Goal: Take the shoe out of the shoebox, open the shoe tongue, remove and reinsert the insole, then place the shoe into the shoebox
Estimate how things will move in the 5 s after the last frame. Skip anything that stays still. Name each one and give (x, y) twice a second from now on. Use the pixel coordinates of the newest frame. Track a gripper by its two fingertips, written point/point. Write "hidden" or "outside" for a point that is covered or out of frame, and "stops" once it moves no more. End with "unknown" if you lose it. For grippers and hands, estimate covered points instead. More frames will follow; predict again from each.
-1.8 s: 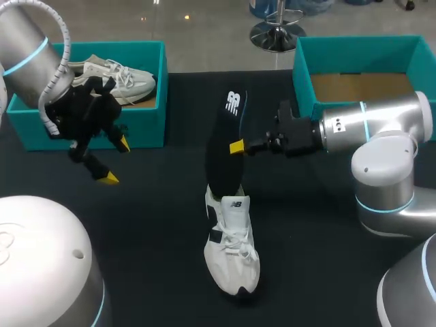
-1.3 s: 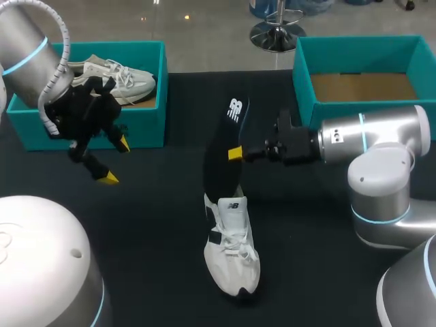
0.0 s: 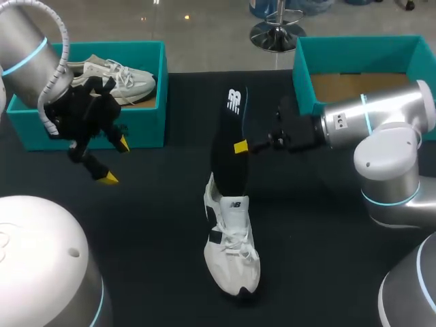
black insole: (230, 143) (228, 150) (226, 157) (227, 168) (228, 179) (227, 180) (226, 181) (227, 190) (227, 195) (227, 200) (227, 206)
right gripper: (235, 149)/(236, 152) (232, 156)/(233, 159) (229, 164)/(230, 167) (229, 175)/(230, 178) (228, 186)/(229, 190) (229, 181)/(231, 185) (230, 176)/(232, 182) (228, 185)/(230, 190) (230, 182)/(236, 189) (230, 181)/(235, 188) (229, 184)/(232, 189)

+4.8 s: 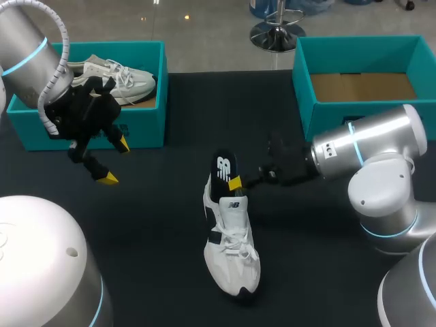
black insole: (227, 204) (228, 209) (228, 214) (229, 220) (230, 223) (230, 227) stops
right gripper: (229, 185)/(231, 189) (229, 182)/(234, 189) (229, 181)/(234, 188) (226, 187)/(230, 192) (225, 185)/(231, 191) (226, 185)/(230, 190) (224, 189)/(231, 194) (219, 178)/(237, 188) (223, 162)/(247, 173) (223, 160)/(251, 172) (221, 162)/(254, 175)

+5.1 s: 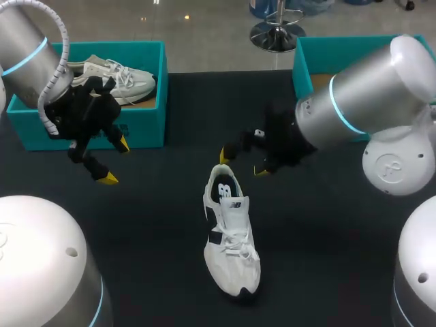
right gripper: (221, 163)/(255, 175) (223, 173)/(247, 181) (226, 184)/(238, 187) (227, 193)/(231, 193) (224, 195)/(229, 195) (221, 198)/(226, 197) (225, 198)/(230, 197) (227, 200)/(232, 200) (228, 201)/(232, 201) (225, 207)/(229, 207) (225, 201)/(230, 201)

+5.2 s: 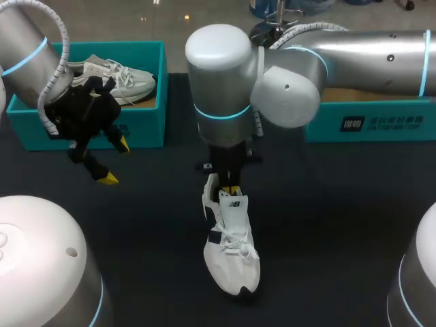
right gripper: (228, 194)/(233, 194) (223, 206)/(228, 206) (222, 215)/(230, 215) (206, 217)/(249, 214) (207, 215)/(251, 211) (215, 196)/(255, 192) (222, 196)/(251, 193) (228, 210)/(242, 209) (225, 208)/(230, 208) (218, 190)/(227, 184) (216, 189)/(234, 167)

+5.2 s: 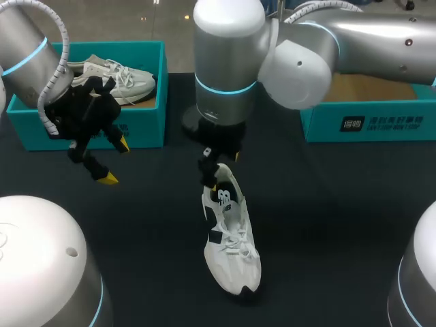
white sneaker with black patches: (231, 232) (231, 232) (231, 232) (231, 232) (231, 232) (234, 232) (249, 228) (253, 200) (247, 172) (242, 149) (253, 138)
black insole: (231, 234) (231, 234) (231, 234) (231, 234) (231, 234) (235, 234) (251, 230) (254, 201) (248, 172) (242, 149) (254, 139)
right gripper: (215, 191)/(236, 161) (218, 189)/(225, 162) (225, 186)/(227, 161) (225, 187)/(226, 163) (223, 189)/(225, 169) (223, 186)/(223, 176) (224, 177)/(224, 172) (234, 144)/(233, 140) (228, 112)/(227, 107) (223, 85)/(223, 80) (237, 76)/(236, 71)

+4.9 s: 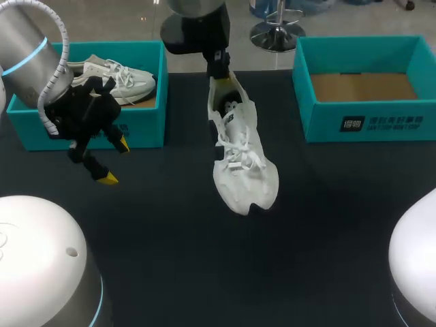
white sneaker with black patches: (241, 149) (300, 95) (377, 62) (387, 58) (397, 54) (407, 50) (392, 52) (377, 53) (367, 55) (366, 57) (370, 62)
black insole: (242, 149) (300, 96) (378, 66) (388, 62) (398, 58) (408, 55) hidden hidden hidden hidden hidden
right gripper: (223, 85)/(223, 80) (290, 37)/(290, 33) (373, 12)/(373, 7) (385, 9)/(386, 5) (398, 7)/(399, 3) (411, 4)/(411, 1) (410, 10)/(414, 7) (410, 16)/(416, 13) (412, 23)/(421, 20) (420, 34)/(428, 35) (426, 44)/(433, 46)

